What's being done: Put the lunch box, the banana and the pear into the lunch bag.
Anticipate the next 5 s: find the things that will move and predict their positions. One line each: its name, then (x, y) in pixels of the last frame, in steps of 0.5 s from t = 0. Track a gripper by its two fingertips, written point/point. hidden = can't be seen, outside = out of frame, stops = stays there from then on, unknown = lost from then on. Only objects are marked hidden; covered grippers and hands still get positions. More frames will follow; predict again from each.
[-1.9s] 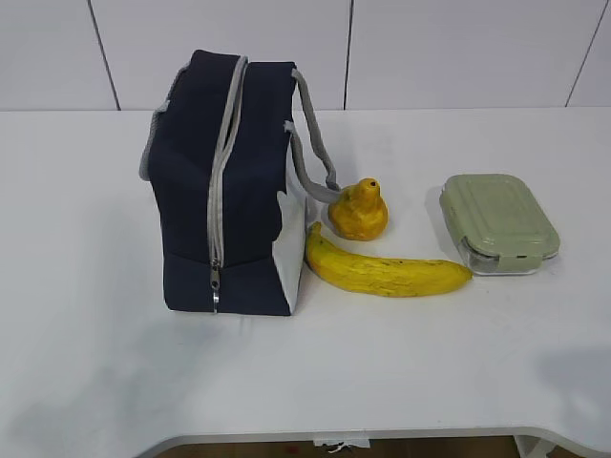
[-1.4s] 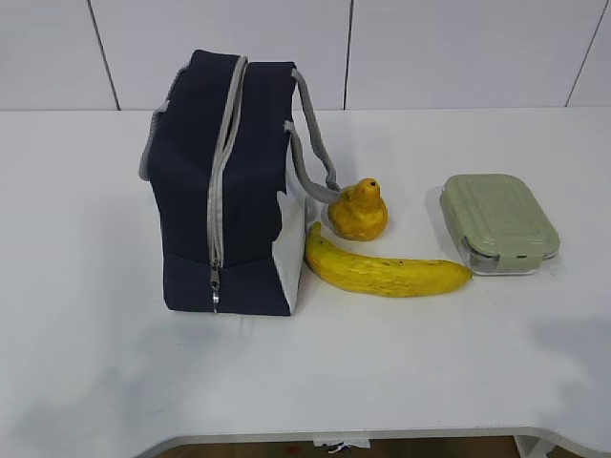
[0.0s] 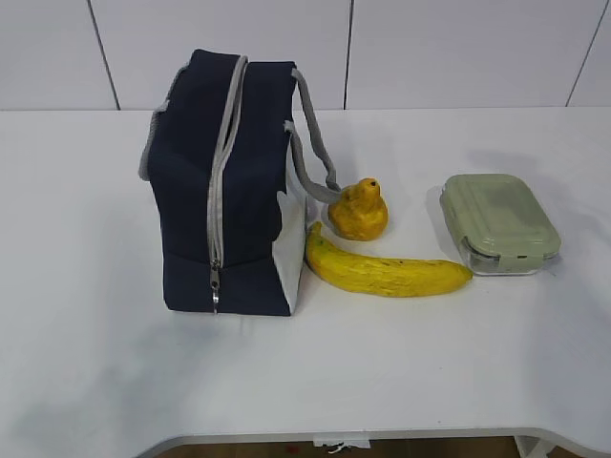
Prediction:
robot's right gripper: outside (607, 197)/outside (587, 193)/(605, 212) (567, 187)/(592, 214) (553, 192)/(575, 220) (534, 202)/(553, 229) (504, 207)/(523, 231) (505, 198)/(524, 221) (508, 205)/(527, 226) (509, 206)/(525, 224) (509, 205)/(522, 220)

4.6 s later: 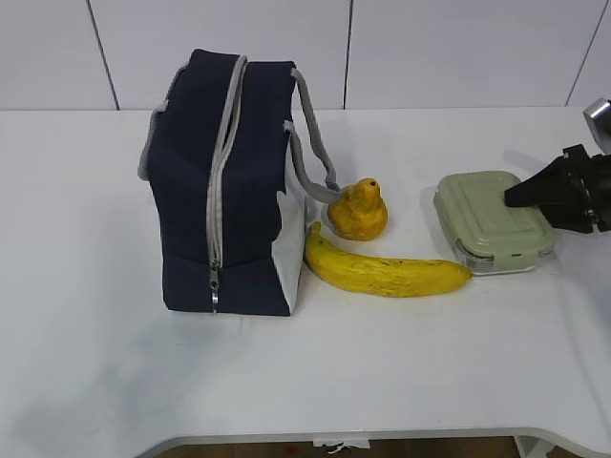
green-lidded lunch box: (494, 221) (493, 222) (494, 220) (493, 202) (468, 161) (426, 112) (358, 55) (315, 57) (283, 52) (270, 45) (255, 62)
robot's left gripper: outside outside outside outside outside outside (69, 98)/(94, 84) (146, 99)/(170, 78) (170, 137)/(185, 122) (188, 137)/(210, 116) (202, 140)/(202, 140)
robot's right gripper: (509, 204)/(522, 220) (509, 205)/(522, 221) (510, 203)/(523, 222) (520, 185)/(535, 204) (487, 143)/(503, 164) (438, 84)/(453, 107) (373, 29)/(388, 58) (306, 36)/(323, 67) (291, 22)/(309, 55) (293, 16)/(310, 49) (278, 14)/(297, 47)

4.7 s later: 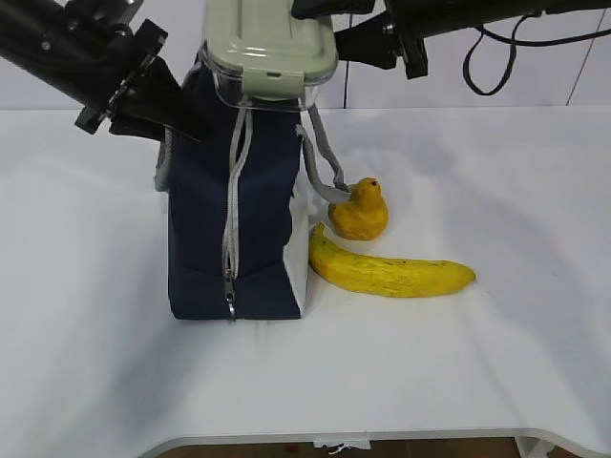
green-lidded lunch box: (269, 42) (244, 77) (269, 127) (252, 167) (246, 191) (245, 198) (243, 204) (240, 207) stops
yellow pear: (359, 211) (359, 211) (359, 211) (360, 211) (370, 207) stops
robot's left gripper: (202, 140)/(210, 134) (200, 141)/(201, 140) (180, 136)/(180, 136) (180, 136)/(180, 136) (191, 139)/(191, 139) (191, 140)/(191, 139) (186, 145)/(187, 144) (182, 149)/(183, 149) (179, 152)/(179, 152) stops
robot's right gripper: (290, 13)/(308, 46) (262, 43)/(282, 73) (287, 103)/(309, 123) (254, 148)/(274, 168) (256, 173)/(274, 192) (249, 170)/(271, 192) (251, 153)/(278, 171) (286, 101)/(318, 106) (327, 84)/(363, 85) (403, 166)/(432, 148) (408, 212)/(424, 187)

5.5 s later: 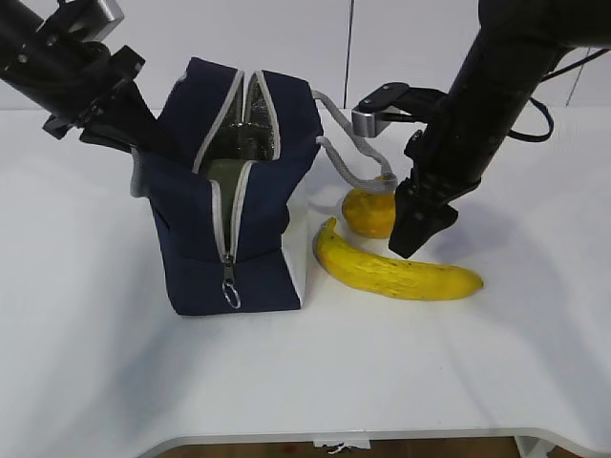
yellow banana: (393, 274) (393, 274) (393, 274) (393, 274) (393, 274) (393, 274) (399, 272) (386, 217) (419, 155) (405, 106) (332, 72)
yellow pear: (372, 208) (372, 208) (372, 208) (372, 208) (372, 208) (372, 208) (385, 206) stops
robot's right gripper: (397, 253)/(409, 228) (380, 263)/(398, 236) (375, 270)/(397, 244) (375, 281)/(397, 256) (376, 284)/(396, 261) (376, 284)/(394, 262) (378, 282)/(389, 270) (354, 218)/(367, 209) (387, 174)/(402, 162) (433, 75)/(456, 63) (327, 19)/(352, 26)

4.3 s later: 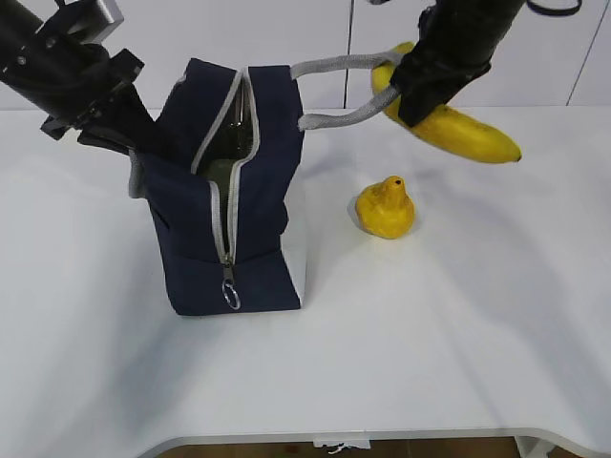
navy lunch bag: (230, 186) (232, 185) (234, 184) (237, 183) (241, 182) (244, 181) (241, 183) stops
yellow banana: (437, 120) (364, 87) (291, 53) (258, 66) (251, 110) (245, 153) (240, 153) (238, 154) stops
yellow pear: (386, 209) (386, 209) (386, 209) (386, 209) (386, 209) (386, 209) (386, 209) (386, 209) (386, 209) (388, 169) (391, 129)
robot's left gripper: (172, 158)/(173, 158) (172, 158)/(173, 158) (188, 143)/(188, 143) (195, 134)/(196, 133) (197, 132)/(197, 132) (199, 128)/(200, 128) (195, 134)/(196, 133) (191, 140)/(191, 139) stops
robot's right gripper: (409, 117)/(427, 104) (402, 39)/(427, 34) outside/(281, 6) (194, 46)/(217, 65) (242, 115)/(264, 122) (244, 120)/(284, 127) (297, 68)/(342, 66) (375, 123)/(420, 109) (375, 188)/(414, 173) (374, 200)/(411, 186) (388, 190)/(407, 182)

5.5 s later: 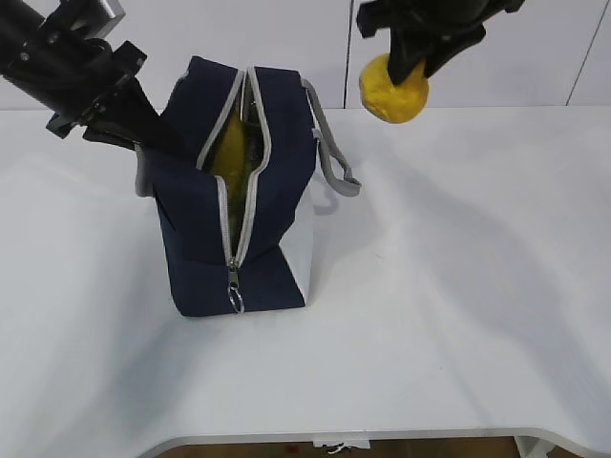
navy lunch bag: (236, 187) (236, 187) (238, 187) (241, 187) (241, 187) (247, 184) (279, 179) (315, 174) (317, 175) (317, 180) (316, 183)
green-lidded lunch box: (240, 213) (240, 213) (241, 215) (243, 219) (243, 219) (249, 218) (279, 217) (312, 217) hidden hidden hidden
yellow banana: (233, 157) (233, 158) (234, 160) (236, 150) (236, 150) (243, 154) (271, 157) (302, 157) hidden hidden hidden
yellow pear: (394, 87) (243, 78) (256, 131) (255, 177) (256, 177) (261, 174) (291, 170) (327, 166) (331, 166) hidden hidden
robot's left gripper: (178, 153)/(179, 153) (178, 154)/(179, 154) (178, 154)/(178, 154) (177, 155)/(178, 154) (177, 155)/(178, 154) (178, 155)/(178, 154) (252, 135)/(252, 135) (271, 116)/(271, 116) (299, 121)/(300, 121) (287, 134)/(308, 116) (204, 107)/(227, 97)
robot's right gripper: (388, 74)/(412, 69) (248, 68)/(269, 75) (261, 119)/(284, 121) (277, 105)/(321, 104) (302, 123)/(347, 118) (320, 143)/(325, 142) (358, 95)/(358, 95) (376, 99)/(376, 99) (361, 102)/(362, 102) (337, 100)/(373, 97) (355, 1)/(402, 2)

